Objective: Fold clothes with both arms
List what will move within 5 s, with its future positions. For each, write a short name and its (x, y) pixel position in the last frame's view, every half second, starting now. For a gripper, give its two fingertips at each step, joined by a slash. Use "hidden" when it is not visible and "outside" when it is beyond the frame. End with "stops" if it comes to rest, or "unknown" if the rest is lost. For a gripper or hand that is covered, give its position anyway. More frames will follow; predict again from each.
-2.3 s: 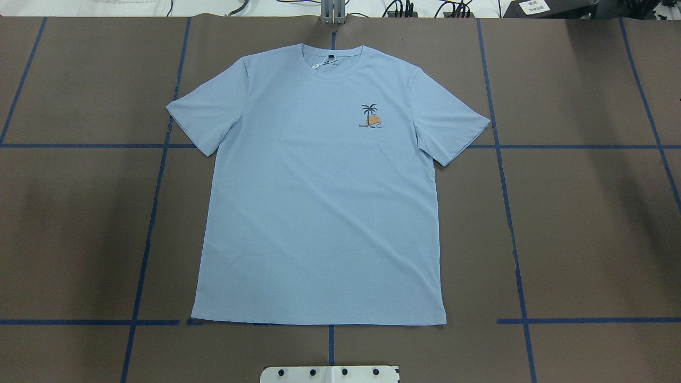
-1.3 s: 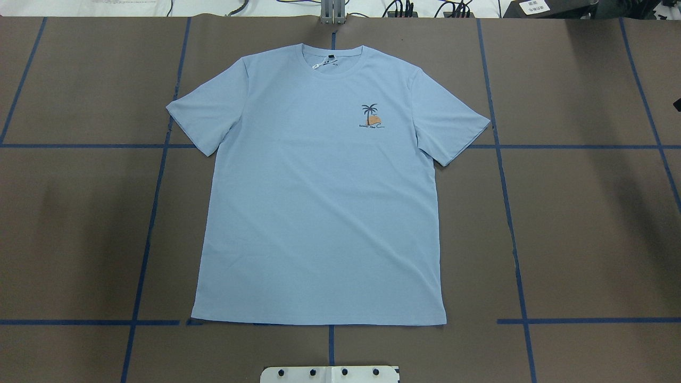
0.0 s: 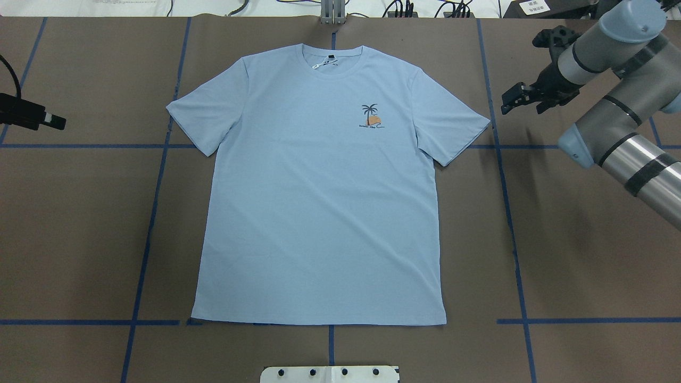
robot's left gripper: (40, 125)/(64, 125) (60, 133)/(84, 133) (60, 135)/(83, 136) (51, 144)/(72, 147) (49, 147)/(70, 151) (49, 148)/(69, 151) (51, 147)/(72, 150) (90, 129)/(114, 127) (145, 126)/(172, 123) (152, 104)/(181, 101) (160, 111)/(187, 108)
robot's right gripper: (504, 113)/(536, 112) (474, 116)/(507, 119) (472, 120)/(499, 122) (481, 122)/(482, 122) (438, 113)/(439, 113) (394, 104)/(394, 104) (378, 107)/(387, 109) (355, 106)/(388, 116) (369, 115)/(405, 127) (386, 123)/(422, 135) (396, 128)/(432, 140)

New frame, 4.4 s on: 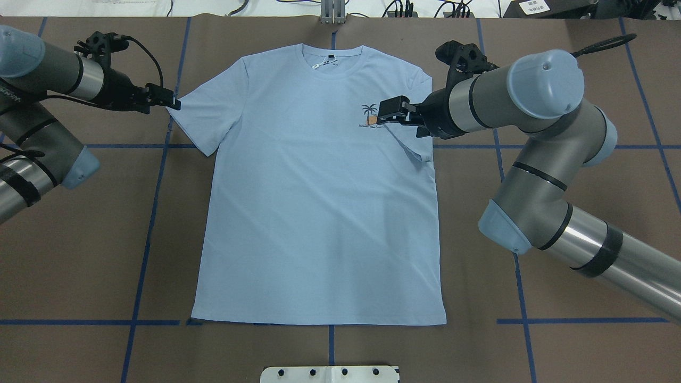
robot's left gripper: (152, 110)/(180, 106) (159, 108)/(186, 105) (164, 112)/(188, 110) (170, 109)/(189, 107) (174, 106)/(189, 105) (187, 102)/(187, 102) (224, 87)/(224, 87) (253, 93)/(253, 93) (272, 104)/(276, 103) (275, 115)/(300, 103) (273, 139)/(303, 122)
robot's right gripper: (380, 120)/(417, 132) (395, 128)/(432, 139) (396, 129)/(433, 141) (397, 130)/(433, 141) (397, 131)/(433, 143) (398, 134)/(433, 145) (398, 133)/(433, 145) (398, 133)/(434, 144) (399, 133)/(435, 145) (393, 139)/(429, 153) (381, 217)/(415, 230)

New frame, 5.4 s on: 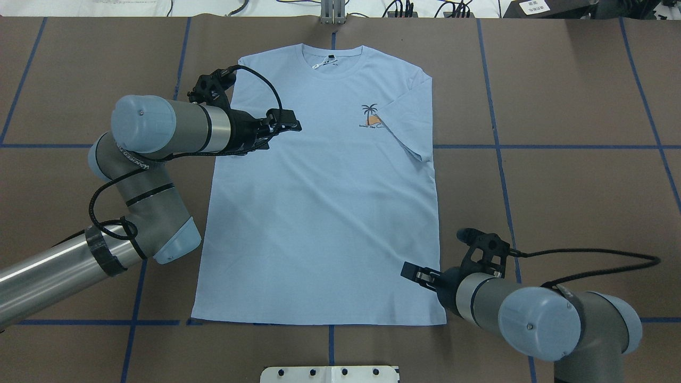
robot's left gripper: (270, 143)/(300, 126) (269, 143)/(299, 126) (269, 143)/(299, 126) (269, 144)/(298, 127) (269, 143)/(298, 126) (245, 163)/(276, 146) (202, 230)/(238, 216) (189, 269)/(223, 257) (187, 288)/(218, 276) (188, 304)/(216, 292) (190, 316)/(214, 305)
robot's right gripper: (408, 272)/(441, 285) (418, 302)/(447, 318) (424, 308)/(450, 322) (427, 310)/(449, 322) (436, 318)/(440, 320) (433, 317)/(434, 318) stops

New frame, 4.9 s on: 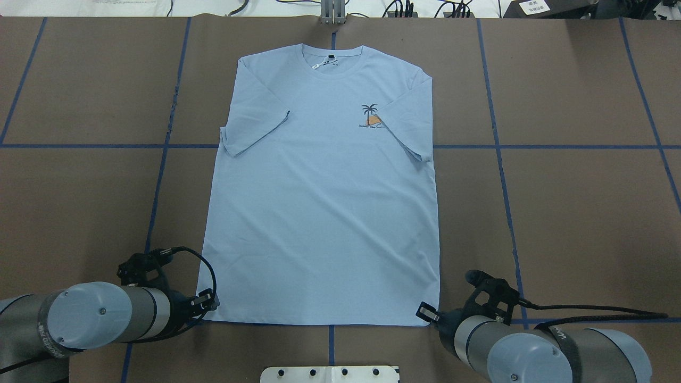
light blue T-shirt: (325, 193) (325, 193) (330, 200) (337, 209) (337, 200) (337, 189) (337, 175) (336, 153) (336, 141) (335, 137) (335, 136)
robot's left gripper: (190, 315)/(215, 304) (197, 314)/(202, 312) (205, 316)/(206, 316) (224, 342)/(224, 341) (226, 347)/(227, 346) (231, 303)/(231, 303) (239, 225)/(240, 224) (225, 145)/(225, 145) (226, 105)/(227, 105) (227, 86)/(228, 86) (229, 87)/(230, 87)
robot's right gripper: (431, 315)/(432, 315) (432, 315)/(433, 315) (443, 312)/(444, 312) (465, 328)/(466, 329) (470, 323)/(471, 324) (453, 280)/(454, 281) (443, 216)/(443, 216) (440, 140)/(441, 141) (432, 99)/(433, 99) (430, 88)/(431, 89) (434, 91)/(435, 91)

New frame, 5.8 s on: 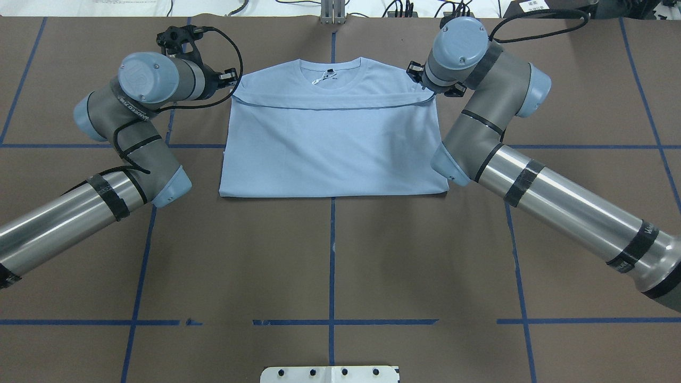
robot's right gripper: (427, 88)/(434, 91) (417, 102)/(447, 117) (428, 153)/(459, 171) (429, 178)/(458, 195) (437, 187)/(456, 198) (434, 193)/(449, 202) (438, 197)/(441, 198) (440, 195)/(440, 195) (439, 189)/(448, 195) (441, 189)/(449, 194) (445, 190)/(446, 190)

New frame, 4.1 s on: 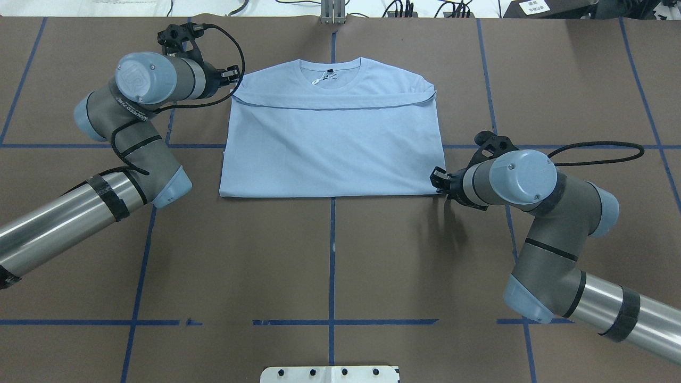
light blue T-shirt: (334, 133) (334, 133) (336, 135) (366, 163) (395, 204) (404, 238) stops
robot's left gripper: (221, 83)/(238, 78) (221, 83)/(238, 78) (221, 85)/(238, 80) (228, 84)/(245, 78) (252, 94)/(272, 86) (260, 133)/(279, 121) (264, 197)/(285, 185) (264, 219)/(284, 208) (257, 226)/(277, 215) (263, 224)/(268, 221) (250, 205)/(251, 205)
robot's right gripper: (439, 189)/(449, 195) (443, 190)/(447, 193) (446, 191)/(447, 191) (472, 241)/(472, 241) (487, 346)/(489, 347) (468, 350)/(499, 362) (468, 269)/(508, 290) (464, 249)/(502, 271) (463, 249)/(501, 271) (463, 249)/(501, 271) (456, 242)/(493, 264)

